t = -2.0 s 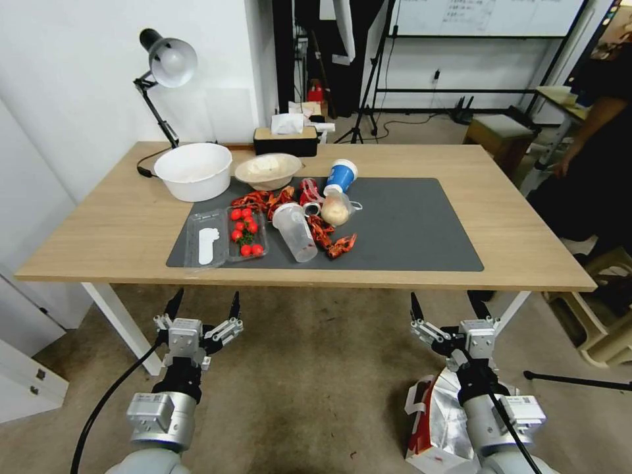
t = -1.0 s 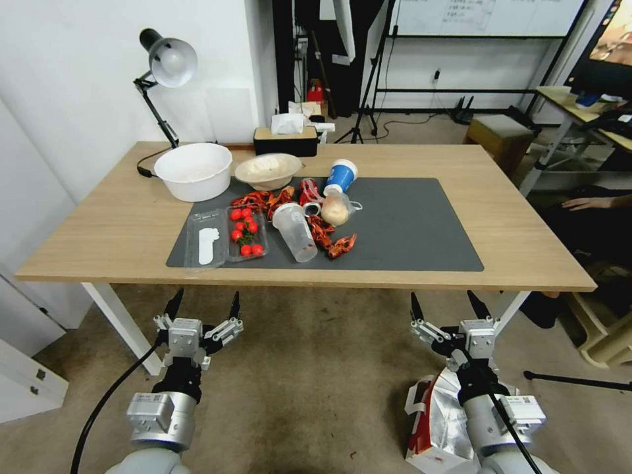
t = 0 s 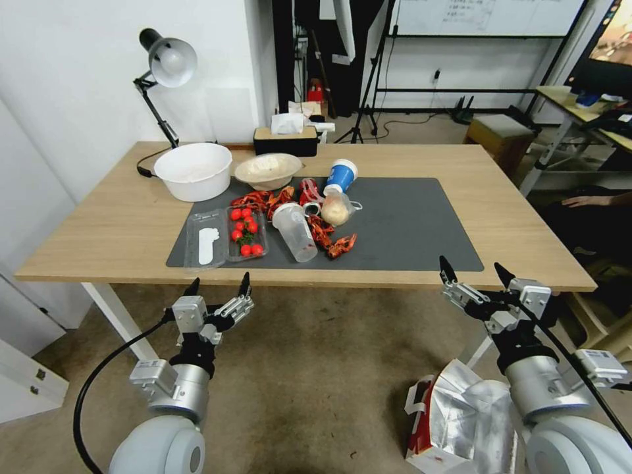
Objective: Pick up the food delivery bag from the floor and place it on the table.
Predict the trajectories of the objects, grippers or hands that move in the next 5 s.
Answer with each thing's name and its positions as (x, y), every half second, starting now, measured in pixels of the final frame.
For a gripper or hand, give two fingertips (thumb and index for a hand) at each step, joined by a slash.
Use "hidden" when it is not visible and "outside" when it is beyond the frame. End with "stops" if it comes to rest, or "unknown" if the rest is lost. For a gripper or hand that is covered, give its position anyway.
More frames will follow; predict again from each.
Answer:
red and white delivery bag: (461, 425) (461, 425) (464, 422) (467, 420) (469, 419) (473, 417) (475, 415) (478, 414) (481, 412) (484, 411) (487, 410)
human hand: (570, 198)/(561, 202) (570, 198)/(562, 202) (584, 190)/(576, 194) (596, 179)/(589, 183) (609, 169)/(602, 172) (618, 162)/(612, 165) outside outside outside outside outside
robot's right gripper: (496, 264)/(443, 257) (495, 265)/(443, 259) (492, 269)/(439, 263) (490, 270)/(438, 265) (490, 270)/(437, 265) stops

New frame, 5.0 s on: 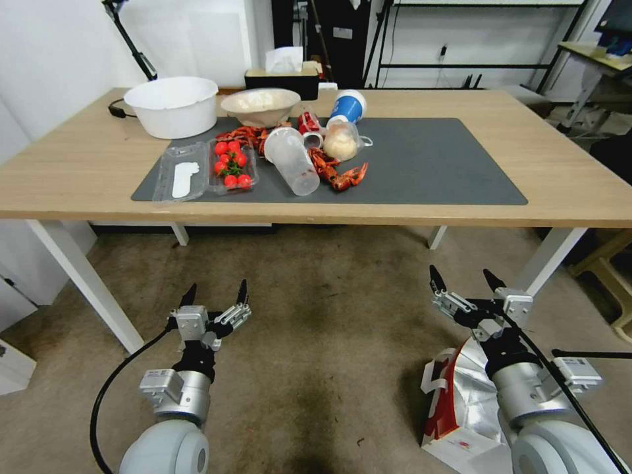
red and white delivery bag: (487, 410) (491, 408) (495, 406) (499, 404) (503, 403) (508, 401) (512, 399) (517, 397) stops
robot's right gripper: (485, 271)/(433, 267) (484, 270)/(433, 266) (484, 270)/(432, 266) (483, 270)/(432, 266) (484, 270)/(433, 266) (485, 270)/(434, 267) (485, 271)/(434, 267) (485, 271)/(433, 268) (484, 272)/(433, 268) (490, 275)/(438, 272) (525, 292)/(470, 292)

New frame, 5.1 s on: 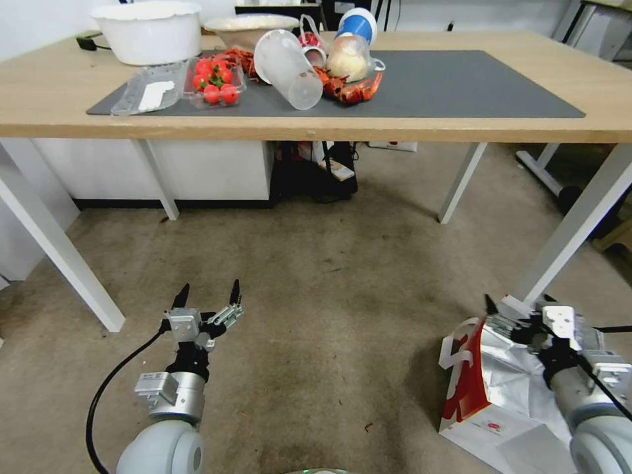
red and white delivery bag: (521, 395) (521, 395) (521, 395) (522, 395) (522, 395) (520, 393) (499, 379) (462, 355) (439, 351) (427, 373) (437, 380)
robot's right gripper: (540, 295)/(484, 295) (609, 338)/(544, 330) (613, 358)/(552, 345) (620, 370)/(559, 356) (600, 367)/(566, 359) (586, 364)/(581, 363) (563, 342)/(563, 342) (475, 280)/(475, 280) (430, 262)/(430, 262) (404, 285)/(404, 285) (413, 301)/(413, 301)

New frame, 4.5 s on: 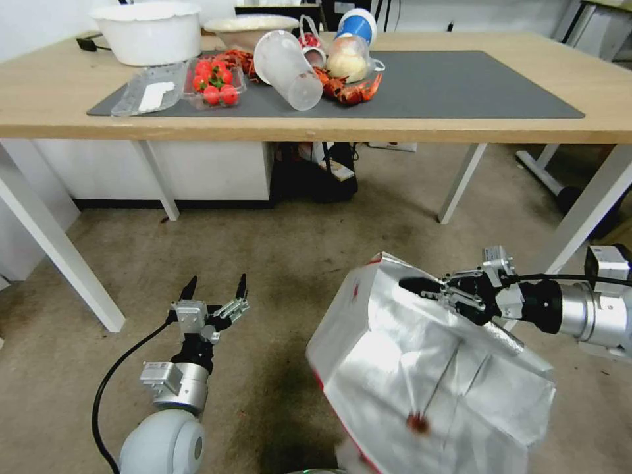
red and white delivery bag: (427, 373) (437, 380) (448, 386) (453, 390) (454, 391) (456, 392) (457, 394) stops
robot's right gripper: (404, 285)/(404, 285) (413, 301)/(413, 301) (414, 302)/(414, 302) (415, 307)/(415, 307) (417, 309)/(417, 309) (419, 310)/(419, 310) stops

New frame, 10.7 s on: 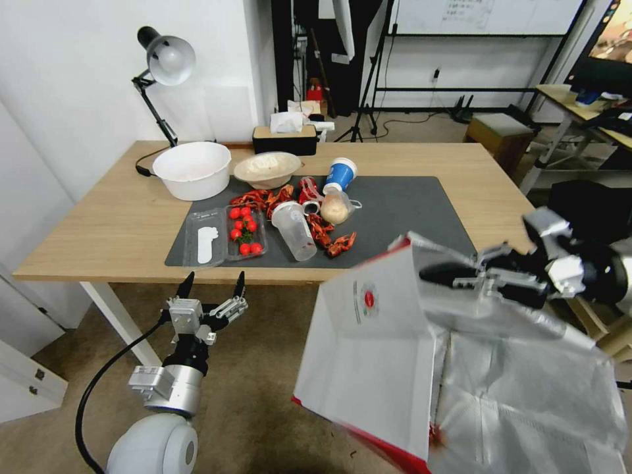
red and white delivery bag: (454, 373) (456, 281) (479, 158) (476, 164) (474, 171) (472, 176) (471, 176) (470, 176) (461, 177) stops
robot's right gripper: (425, 282)/(425, 282) (457, 164)/(457, 164) (546, 39)/(546, 39) (564, 72)/(564, 72) (551, 98)/(551, 97) (510, 130)/(510, 130) (517, 135)/(517, 135) (529, 131)/(523, 129) (566, 118)/(536, 110) (552, 109)/(514, 112) (513, 178)/(464, 202)

